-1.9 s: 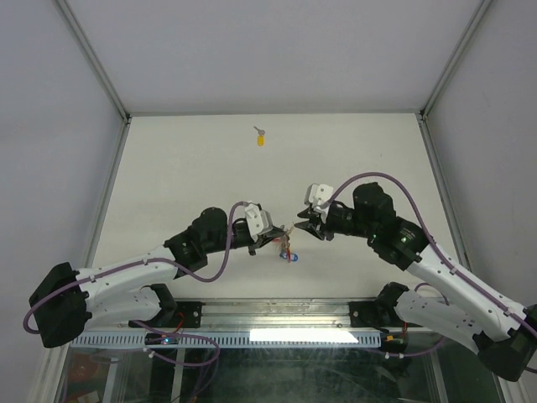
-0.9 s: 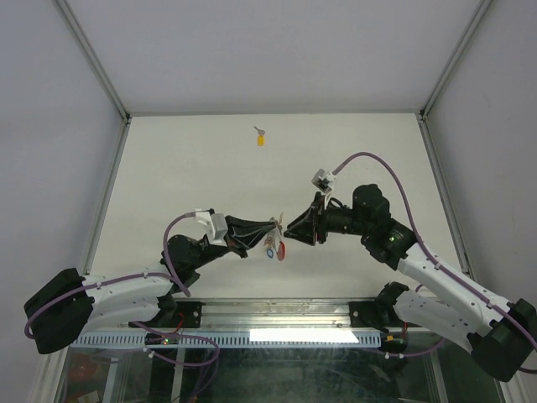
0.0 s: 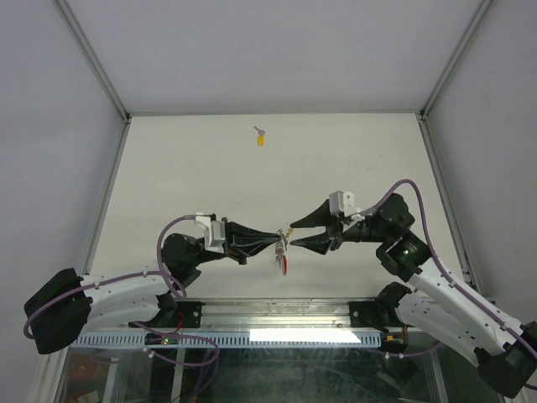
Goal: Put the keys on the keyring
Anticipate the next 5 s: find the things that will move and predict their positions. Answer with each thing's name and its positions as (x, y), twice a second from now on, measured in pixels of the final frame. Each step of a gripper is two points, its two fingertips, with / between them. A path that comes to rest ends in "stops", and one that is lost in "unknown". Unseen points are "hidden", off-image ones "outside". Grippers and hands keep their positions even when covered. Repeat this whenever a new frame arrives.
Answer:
red-handled keyring with tagged keys: (282, 252) (283, 256) (285, 258) (281, 255) (296, 245) (307, 241) (309, 243) (304, 239) stops
robot's left gripper: (280, 235)/(280, 237) (283, 239)/(283, 240) (284, 239)/(284, 241) (284, 238)/(284, 240) (280, 220)/(284, 237) (283, 220)/(287, 235) (294, 217)/(298, 230) (301, 219)/(304, 229) (301, 220)/(304, 227) stops
robot's right gripper: (289, 241)/(289, 226) (286, 242)/(285, 229) (285, 243)/(284, 236) (285, 239)/(285, 239) (292, 223)/(292, 223) (306, 223)/(306, 223) (305, 219)/(305, 219) (303, 216)/(303, 216) stops

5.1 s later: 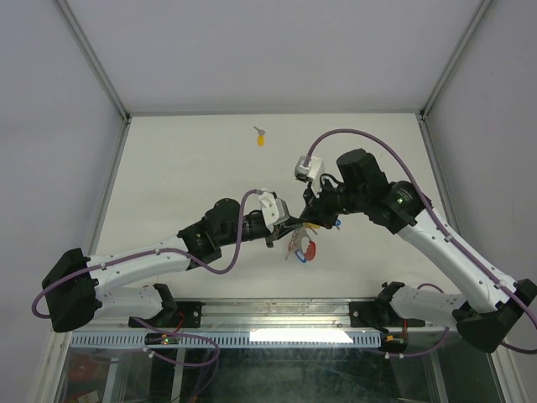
red-handled keyring with tagged keys: (303, 241) (298, 239) (295, 240) (295, 242) (294, 248) stops
robot's left gripper: (303, 223)/(304, 224) (301, 219)/(301, 221) (299, 219)/(299, 221) (295, 223)/(295, 225) (294, 231)/(294, 232) (295, 235)/(295, 236) stops
robot's right gripper: (300, 218)/(300, 218) (303, 214)/(303, 214) (302, 216)/(303, 213) (306, 217)/(312, 210) (302, 232)/(304, 222) (298, 235)/(298, 227) (299, 235)/(299, 235) (300, 237)/(300, 237) (300, 242)/(300, 242) (303, 241)/(304, 231) (297, 237)/(297, 226)

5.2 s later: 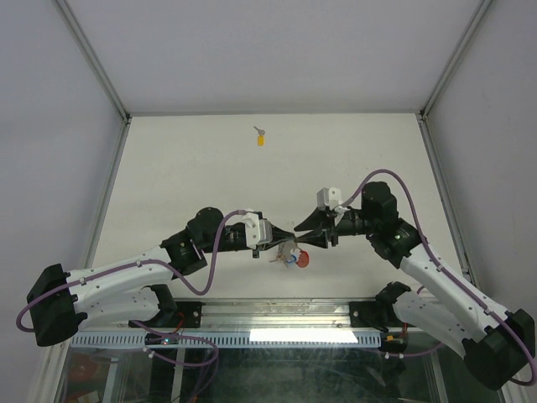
red-handled keyring with tagged keys: (294, 251) (293, 251) (304, 237) (309, 234) (311, 238) (313, 241) (309, 242) (308, 243) stops
robot's left gripper: (295, 236)/(295, 237) (295, 235)/(295, 236) (291, 221)/(294, 236) (287, 208)/(295, 227) (296, 208)/(302, 222) (306, 210)/(309, 223) (311, 214)/(314, 224) (313, 219)/(314, 223) (314, 221)/(314, 223) stops
robot's right gripper: (294, 239)/(293, 230) (291, 238)/(291, 238) (301, 222)/(301, 222) (320, 214)/(320, 214) (322, 221)/(322, 221) (321, 223)/(321, 223) (317, 223)/(317, 223) (317, 223)/(317, 223) (317, 225)/(317, 225) (315, 227)/(315, 227) (312, 227)/(312, 227)

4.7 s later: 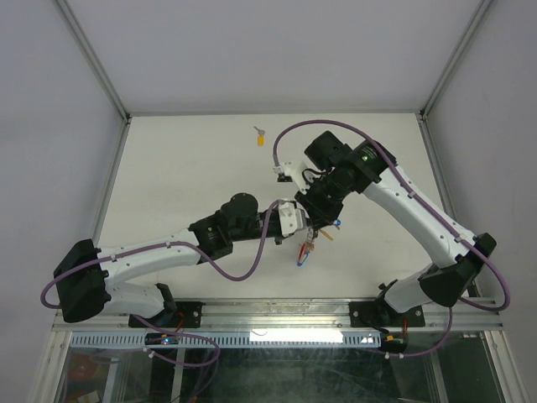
red-handled keyring with tagged keys: (307, 244) (302, 242) (297, 240) (292, 238) (289, 238) (286, 238) stops
robot's left gripper: (313, 223)/(314, 224) (304, 223)/(305, 224) (296, 221)/(296, 222) (291, 218)/(291, 219) (285, 214)/(285, 215) (287, 219)/(287, 220) stops
robot's right gripper: (315, 227)/(315, 227) (302, 228)/(307, 220) (302, 215)/(310, 210) (299, 213)/(308, 205) (296, 217)/(299, 211) (293, 215)/(293, 208) (292, 220)/(292, 215) (290, 220)/(290, 219) (292, 224)/(292, 222) stops

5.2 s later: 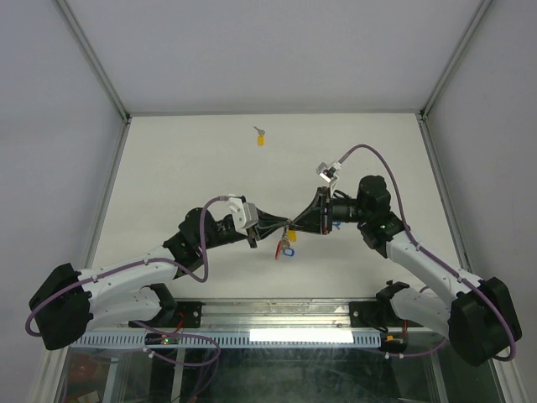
red-handled keyring with tagged keys: (285, 241) (287, 240) (287, 237) (287, 239) (288, 239) (288, 239) (294, 235) (303, 235) (307, 240) (304, 238) (305, 235)
robot's right gripper: (288, 226)/(288, 226) (293, 229)/(293, 228) (299, 220)/(303, 207) (294, 224)/(296, 215) (289, 227)/(290, 220) (288, 224)/(288, 224) (297, 213)/(297, 213) (310, 223)/(310, 223) (314, 226)/(314, 226) (309, 222)/(309, 222) (312, 221)/(312, 221)

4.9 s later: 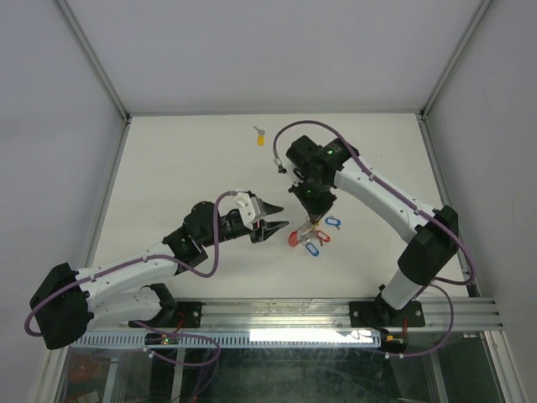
red-handled keyring with tagged keys: (305, 234) (303, 237) (298, 239) (294, 239) (294, 240) (295, 242) (296, 244) (295, 243) (288, 242) (281, 239) (280, 234)
robot's left gripper: (284, 209)/(289, 221) (284, 210)/(288, 222) (288, 214)/(291, 225) (291, 213)/(293, 221) (293, 215)/(295, 220) (297, 221)/(298, 227) (300, 227)/(300, 229) (297, 226)/(298, 227) (286, 227)/(287, 228) (281, 217)/(282, 218) (280, 213)/(280, 214)
robot's right gripper: (314, 221)/(314, 221) (308, 225)/(308, 225) (301, 225)/(301, 225) (298, 225)/(298, 225) (296, 225)/(296, 225) (300, 229)/(300, 229) (302, 232)/(302, 232) (301, 228)/(303, 225) (303, 218)/(308, 213) (296, 222)/(301, 218) (294, 213)/(297, 208)

